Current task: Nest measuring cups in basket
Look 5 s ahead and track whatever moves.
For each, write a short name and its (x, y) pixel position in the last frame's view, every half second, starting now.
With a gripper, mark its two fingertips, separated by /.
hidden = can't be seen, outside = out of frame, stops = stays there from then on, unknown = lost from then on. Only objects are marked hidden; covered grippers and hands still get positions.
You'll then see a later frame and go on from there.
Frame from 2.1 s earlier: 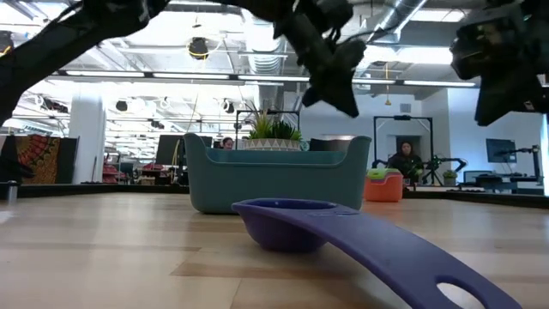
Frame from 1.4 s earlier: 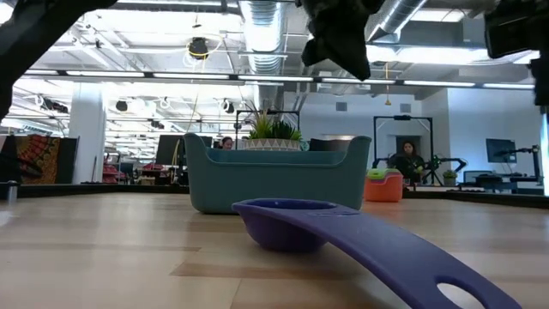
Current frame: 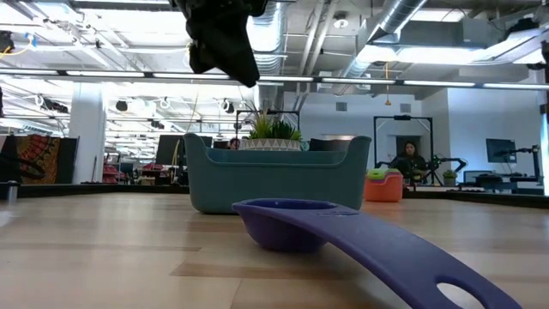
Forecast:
teal measuring cup: hidden hidden hidden (515, 161) (412, 141) (381, 145) (382, 166) (382, 171) stops
robot's left gripper: (255, 82)/(257, 78) (243, 91)/(246, 84) (252, 91)/(257, 84) (253, 93)/(259, 86) (255, 97)/(261, 93) (256, 115)/(261, 112) (253, 118)/(257, 116) (251, 119)/(254, 117) (251, 117)/(254, 114) (237, 49)/(240, 44) (203, 7)/outside
robot's right gripper: outside outside outside (537, 163)/(537, 164) (407, 136)/(407, 136) (385, 150)/(386, 150) (383, 167)/(386, 168) (380, 158)/(389, 161) (376, 112)/(385, 117) (353, 70)/(361, 79) (330, 87)/(338, 104)

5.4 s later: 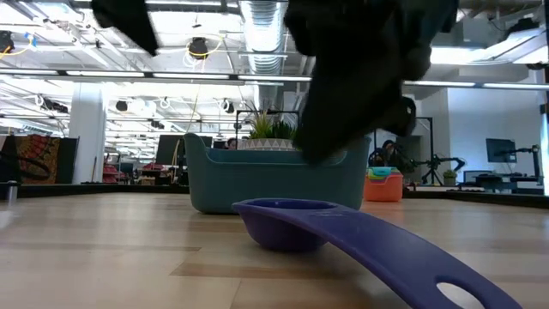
purple measuring cup: (356, 245) (333, 203) (311, 161) (342, 112) (376, 112) (381, 141) (383, 164) (382, 167) stops
robot's left gripper: (162, 50)/(162, 45) (124, 48)/(120, 43) (102, 43)/(95, 37) (126, 50)/(122, 47) (197, 67)/(197, 62) (219, 85)/(225, 81) (223, 85)/(228, 82) (236, 83)/(241, 79) (241, 81)/(246, 76) (229, 91)/(233, 87) (228, 91)/(232, 87)
robot's right gripper: (305, 135)/(316, 152) (298, 198)/(314, 205) (310, 195)/(312, 196) (354, 72)/(355, 73) (374, 96)/(374, 96) (394, 145)/(394, 145) (389, 160)/(390, 161) (385, 152)/(397, 156) (384, 149)/(406, 157) (390, 166)/(415, 182) (379, 164)/(401, 181)

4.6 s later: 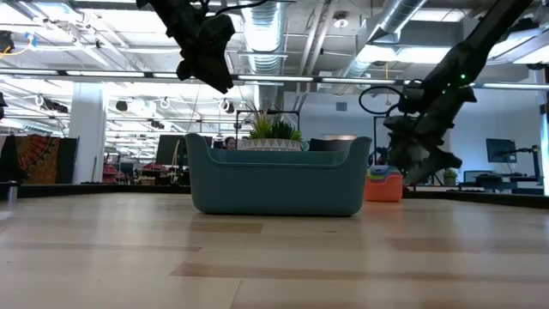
teal measuring cup: (382, 172) (382, 172) (380, 172) (379, 171) (380, 171) (382, 169) (383, 164) (371, 146) (360, 127) (337, 105) (313, 82)
purple measuring cup: (381, 169) (381, 169) (380, 169) (380, 169) (382, 169) (385, 167) (385, 161) (375, 143) (364, 125) (342, 102) (318, 80)
orange measuring cup with nested colorful cups: (383, 186) (383, 186) (380, 186) (376, 186) (375, 186) (377, 185) (377, 180) (365, 162) (353, 145) (329, 125) (304, 105)
robot's left gripper: (228, 91)/(232, 87) (228, 91)/(232, 87) (228, 91)/(232, 87) (228, 91)/(232, 87) (228, 91)/(232, 87) (228, 91)/(232, 88) (228, 91)/(232, 88) (228, 92)/(231, 88) (227, 92)/(231, 88) (221, 95)/(225, 91) (205, 80)/(208, 76)
robot's right gripper: (389, 167)/(413, 184) (380, 166)/(400, 183) (377, 177)/(395, 193) (380, 181)/(394, 191) (382, 181)/(393, 190) (383, 176)/(392, 182) (385, 176)/(393, 181) (375, 162)/(382, 167) (358, 138)/(365, 143) (342, 110)/(347, 117) (316, 91)/(323, 100)

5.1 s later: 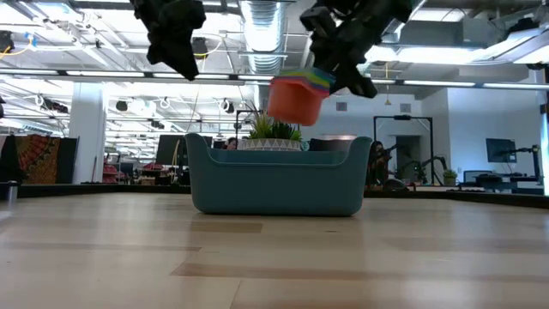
teal measuring cup: (307, 76) (287, 99) (300, 139) (303, 139) (299, 144) (289, 151) (287, 156) stops
purple measuring cup: (312, 74) (292, 94) (302, 136) (305, 136) (303, 141) (296, 147) (291, 153) stops
orange measuring cup with nested colorful cups: (297, 100) (274, 123) (290, 160) (292, 160) (287, 165) (280, 171) (278, 176) stops
robot's left gripper: (197, 79)/(200, 75) (194, 79)/(197, 75) (193, 78)/(197, 74) (193, 79)/(197, 75) (193, 79)/(197, 75) (193, 79)/(197, 75) (193, 79)/(196, 75) (193, 79)/(196, 75) (194, 31)/(197, 25) (171, 51)/(173, 45) (166, 72)/(167, 70)
robot's right gripper: (308, 90)/(315, 98) (283, 108)/(291, 117) (288, 139)/(291, 144) (287, 139)/(289, 144) (285, 145)/(287, 149) (285, 146)/(288, 151) (285, 147)/(290, 153) (280, 127)/(287, 136) (285, 19)/(288, 30) outside outside

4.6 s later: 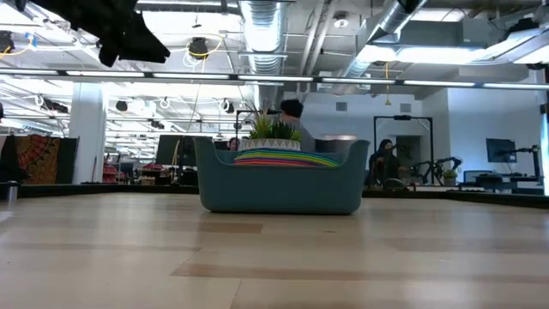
robot's left gripper: (167, 57)/(171, 52) (167, 68)/(167, 67) (159, 63)/(159, 62) (156, 41)/(156, 41) (147, 47)/(147, 47) (153, 61)/(153, 61) (146, 87)/(146, 87) (139, 91)/(139, 91) stops
robot's right gripper: outside outside (415, 9)/(414, 9) outside (441, 40)/(441, 41) (438, 54)/(438, 54) (436, 64)/(435, 65) (436, 80)/(434, 82) stops

